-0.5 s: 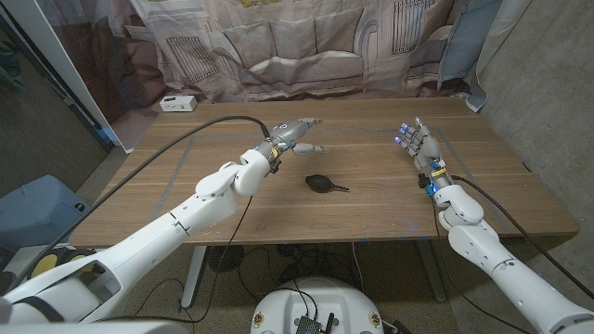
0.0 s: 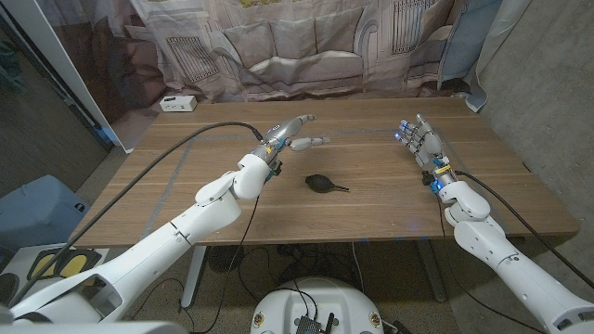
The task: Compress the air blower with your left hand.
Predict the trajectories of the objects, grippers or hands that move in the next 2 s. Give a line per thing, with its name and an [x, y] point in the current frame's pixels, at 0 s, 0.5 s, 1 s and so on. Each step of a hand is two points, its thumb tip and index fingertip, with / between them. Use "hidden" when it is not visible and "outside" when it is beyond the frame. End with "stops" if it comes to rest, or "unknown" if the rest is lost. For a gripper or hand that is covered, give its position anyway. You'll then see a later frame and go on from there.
left robot hand: [329, 140]/[316, 117] [317, 131]/[302, 115] [302, 126]/[290, 116] [287, 121]/[278, 119] [275, 118]/[268, 122]
right robot hand: [419, 115]/[404, 122] [412, 111]/[399, 119] [408, 111]/[395, 118] [403, 111]/[391, 118] [400, 111]/[388, 119]

